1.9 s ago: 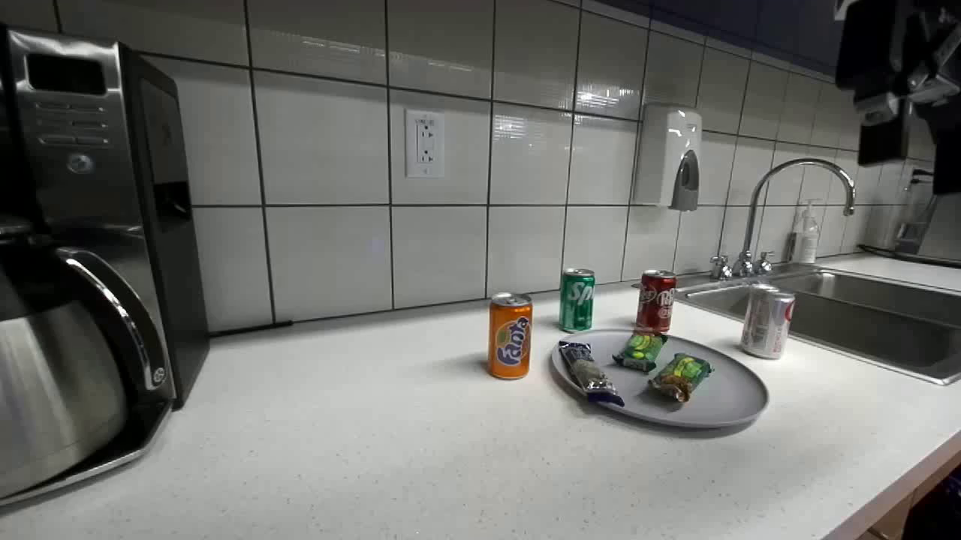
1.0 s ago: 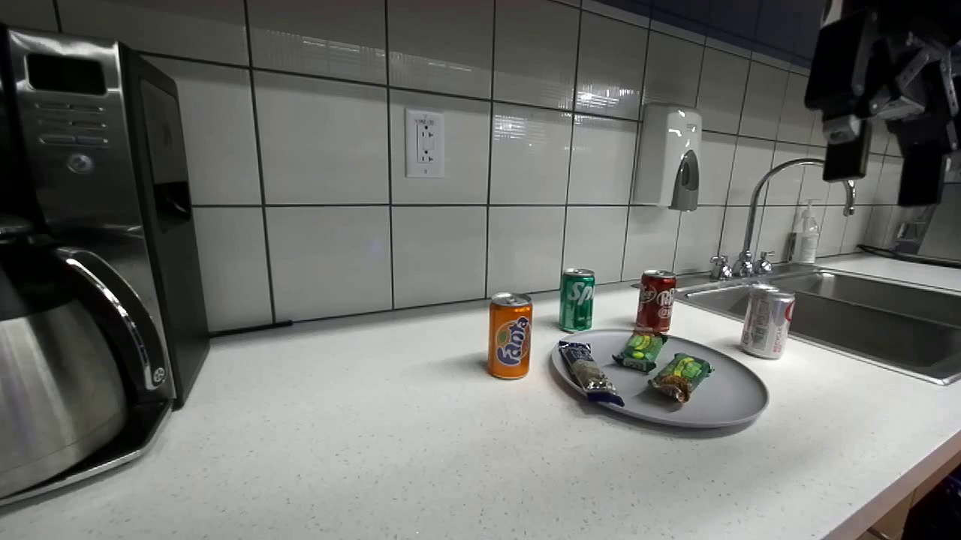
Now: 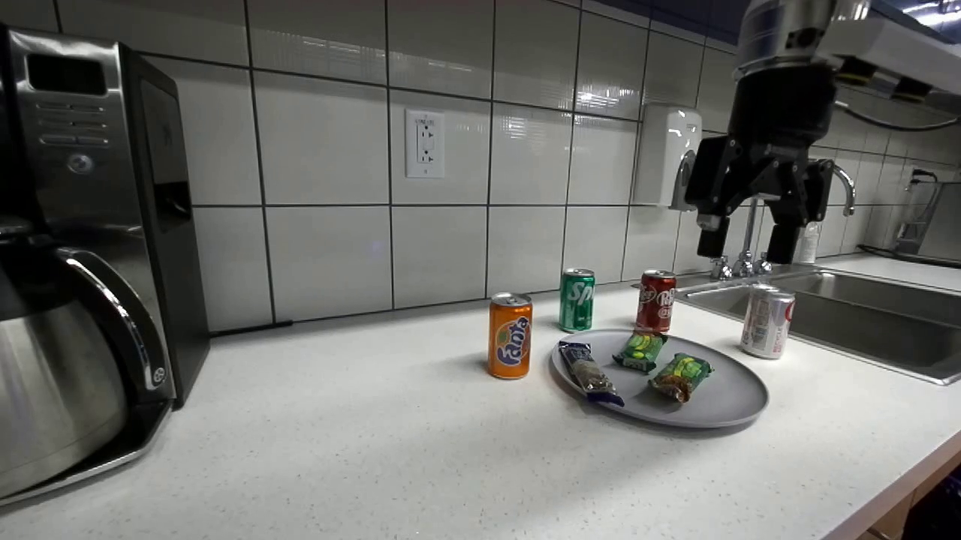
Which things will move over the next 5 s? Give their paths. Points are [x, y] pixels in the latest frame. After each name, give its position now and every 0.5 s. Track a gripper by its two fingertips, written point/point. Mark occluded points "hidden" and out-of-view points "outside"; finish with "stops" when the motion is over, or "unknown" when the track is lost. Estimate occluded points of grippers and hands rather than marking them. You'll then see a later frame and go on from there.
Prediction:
gripper: [774, 262]/[715, 258] [718, 285]/[655, 283] [667, 298]/[604, 296] [630, 314]/[570, 312] [609, 326]/[548, 323] [606, 339]/[545, 336] [607, 342]/[546, 338] [608, 344]/[547, 338] [619, 353]/[557, 348] [630, 367]/[567, 362] [633, 369]/[569, 365]

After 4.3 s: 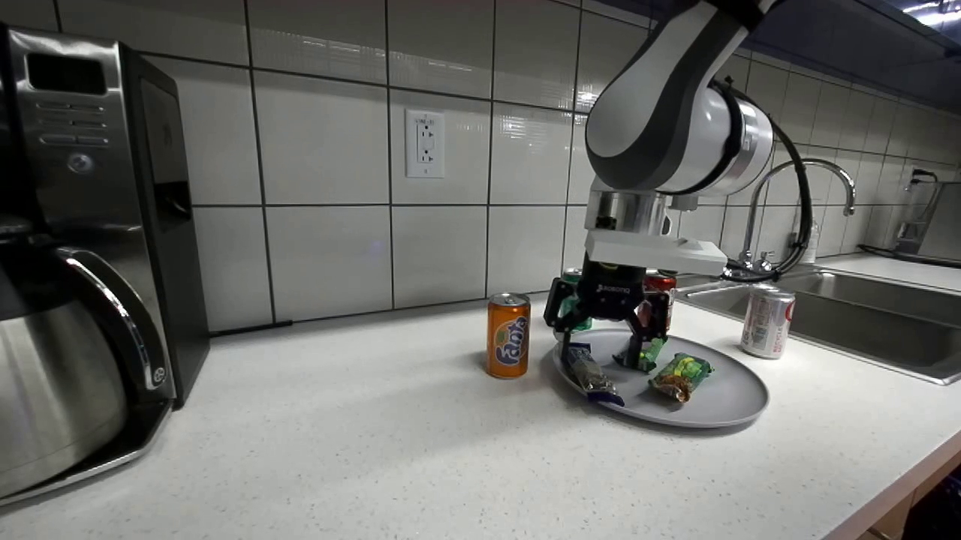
purple-wrapped nut bar: [590, 374] [590, 374] [590, 374] [591, 374] [597, 375] [598, 374] [599, 347] [604, 324] [607, 308] [595, 314] [558, 330]
gripper: [628, 365]/[565, 360] [632, 369]/[569, 365] [634, 369]/[570, 365] [634, 369]/[571, 365] [620, 376]/[580, 373] [606, 376]/[587, 374] [604, 347]/[585, 345] [612, 322]/[591, 319] [615, 306]/[593, 303] [605, 313]/[582, 312] [573, 328]/[551, 329]

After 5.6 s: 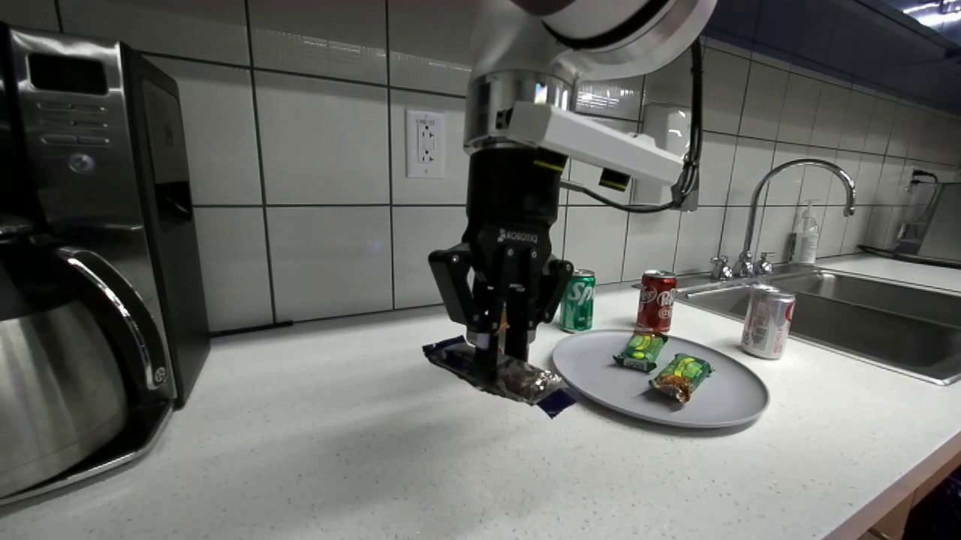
purple-wrapped nut bar: [500, 374] [476, 410] [466, 425] [462, 435] [461, 442] stops
gripper: [511, 372]/[488, 376] [485, 408]/[462, 415] [476, 421]/[455, 428] [470, 434]/[449, 442] [475, 430]/[444, 441] [487, 378]/[419, 395] [513, 327]/[445, 337] [576, 304]/[512, 308] [636, 284]/[576, 283] [686, 280]/[625, 278] [705, 281]/[645, 276]

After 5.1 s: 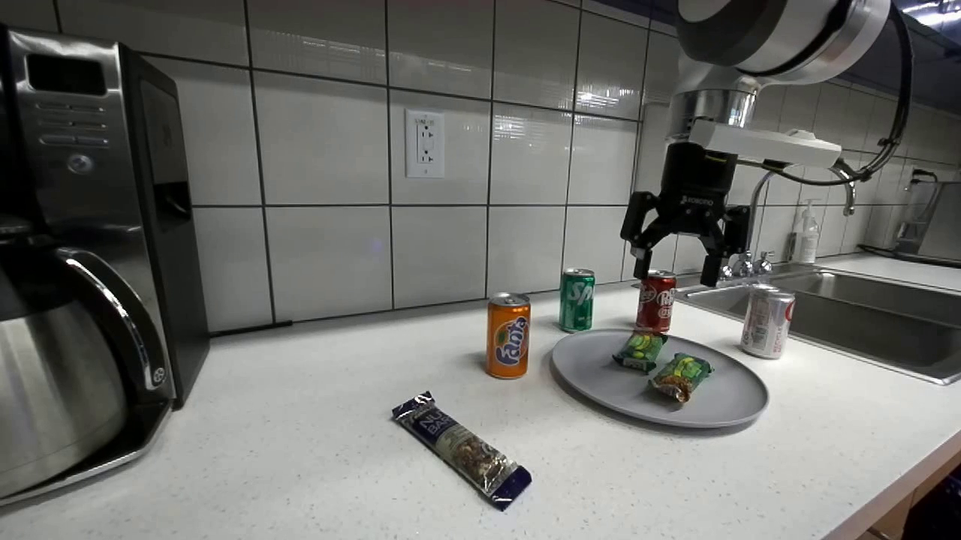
green-wrapped granola bar: [640, 351] [640, 351] [640, 351] [640, 351] [640, 351] [640, 351] [641, 351] [645, 350] [632, 340] [620, 330] [610, 324]
gripper: [704, 285]/[644, 281] [692, 307]/[631, 301] [684, 322]/[623, 316] [684, 337]/[623, 331] [680, 344]/[621, 338] [677, 348]/[618, 343] [676, 351]/[618, 346] [659, 357]/[632, 355] [652, 353]/[626, 351] [632, 338]/[606, 335] [618, 328]/[592, 326]

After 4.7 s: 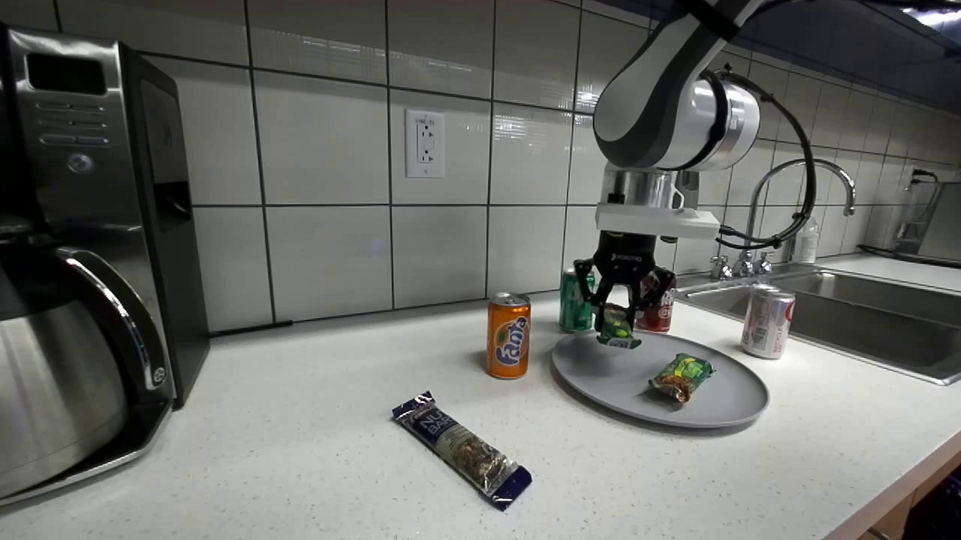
green-wrapped granola bar: [616, 327] [607, 322] [599, 316] [596, 302] [587, 294] [578, 299] [573, 299] [569, 299] [562, 299] [555, 299] [546, 300]
gripper: [626, 333]/[600, 331] [615, 326]/[589, 324] [609, 324]/[583, 323] [605, 309]/[581, 309] [594, 301]/[572, 302] [585, 305]/[566, 307] [579, 305]/[561, 308] [575, 303]/[560, 308] [564, 304]/[551, 309] [559, 305]/[547, 310] [554, 306]/[542, 310]

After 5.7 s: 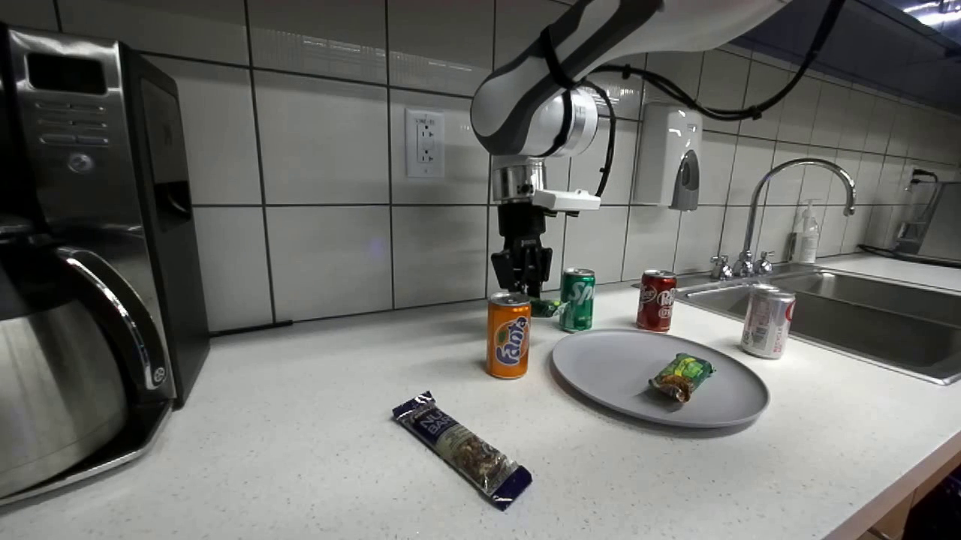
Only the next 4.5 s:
green-wrapped granola bar: [529, 305] [523, 313] [521, 326] stops
gripper: [534, 310]/[522, 315] [529, 320]/[517, 325] [528, 326]/[514, 332] [531, 310]/[503, 320] [530, 299]/[502, 309] [532, 283]/[504, 291] [533, 267]/[505, 274] [545, 261]/[517, 268] [571, 261]/[543, 269] [614, 276]/[586, 282]

